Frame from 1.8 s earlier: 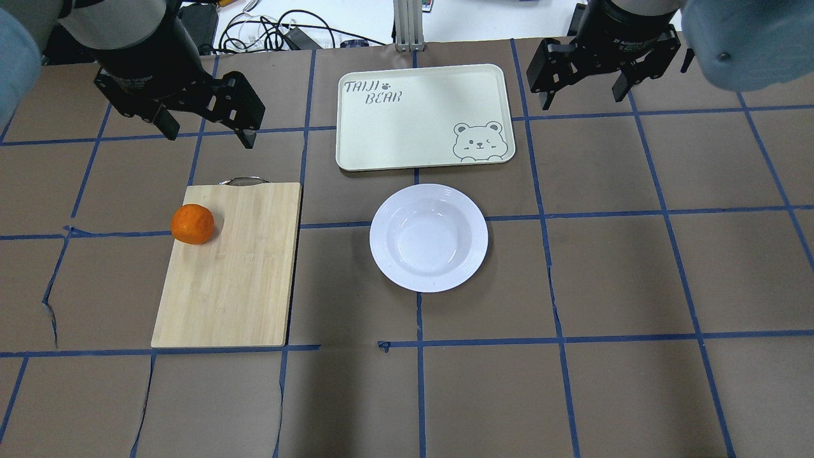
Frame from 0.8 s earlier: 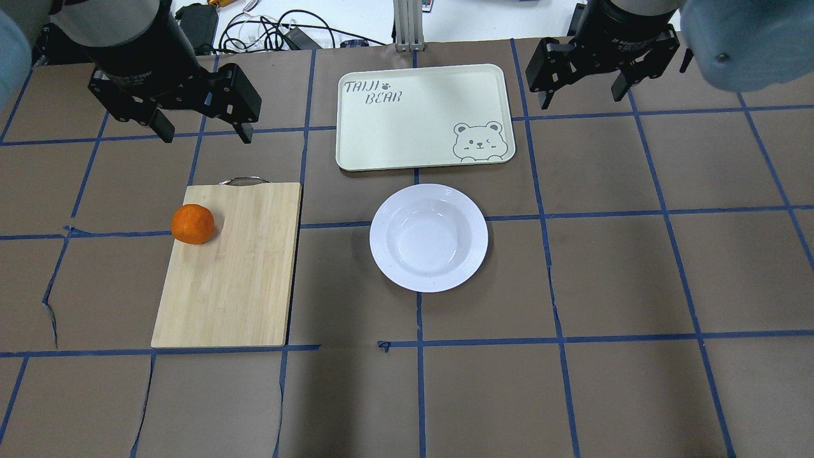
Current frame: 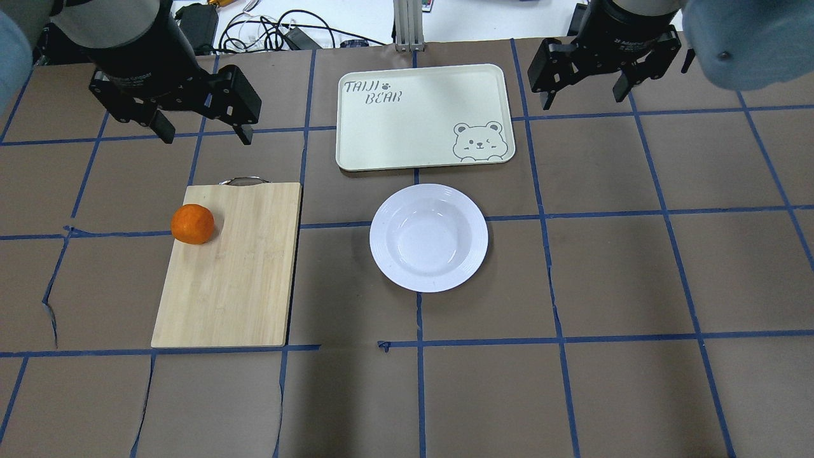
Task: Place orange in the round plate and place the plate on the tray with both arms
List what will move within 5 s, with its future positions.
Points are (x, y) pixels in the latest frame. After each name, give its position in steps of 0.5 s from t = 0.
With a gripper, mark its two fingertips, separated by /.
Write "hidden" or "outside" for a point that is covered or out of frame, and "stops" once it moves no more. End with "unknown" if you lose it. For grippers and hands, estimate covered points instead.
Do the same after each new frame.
orange: (193, 224) (193, 224) (193, 224) (193, 224) (192, 225) (193, 221) (256, 209) (339, 210) (414, 230) (442, 240) (448, 240)
robot's left gripper: (174, 137)/(246, 138) (172, 137)/(243, 138) (175, 160)/(234, 161) (158, 205)/(208, 208) (168, 219)/(210, 225) (178, 217)/(211, 223) (204, 201)/(238, 203) (318, 213)/(353, 204) (412, 238)/(443, 220) (416, 247)/(456, 226) (375, 212)/(422, 195)

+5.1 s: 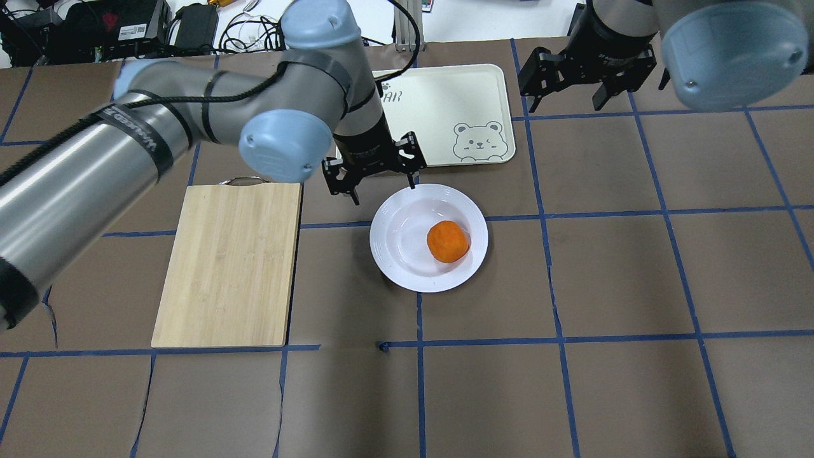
orange: (448, 240) (448, 240) (448, 240) (448, 240) (441, 239) (436, 239) (432, 238) (429, 238) (426, 237) (423, 224) (411, 196)
round white plate: (429, 238) (429, 238) (429, 238) (429, 238) (429, 238) (429, 238) (429, 238) (428, 238) (426, 237) (426, 224) (423, 198)
robot's left gripper: (361, 201)/(410, 185) (280, 157)/(345, 147) (250, 160)/(321, 158) (203, 146)/(272, 152) (179, 140)/(247, 145) (174, 145)/(242, 149) stops
robot's right gripper: (533, 106)/(594, 104) (497, 163)/(545, 166) (473, 209)/(516, 216) (469, 231)/(510, 238) (463, 234)/(502, 242) (453, 235)/(492, 245) (452, 239)/(488, 249) (455, 240)/(480, 247) (461, 240)/(469, 242) (460, 227)/(463, 228) (458, 203)/(460, 204)

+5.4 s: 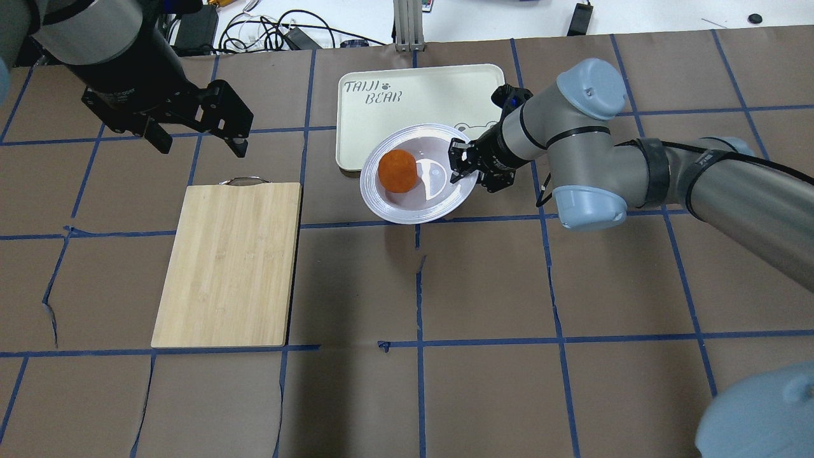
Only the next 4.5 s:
orange: (398, 170) (400, 116) (406, 83) (424, 90) stops
round white plate: (418, 174) (420, 125) (419, 97) (421, 109) stops
robot's right gripper: (454, 178)/(457, 180) (455, 126)/(456, 128) (450, 105)/(452, 106) (451, 116)/(453, 118) (463, 108)/(479, 119) (489, 84)/(528, 102) (532, 86)/(587, 96) (569, 113)/(634, 107) stops

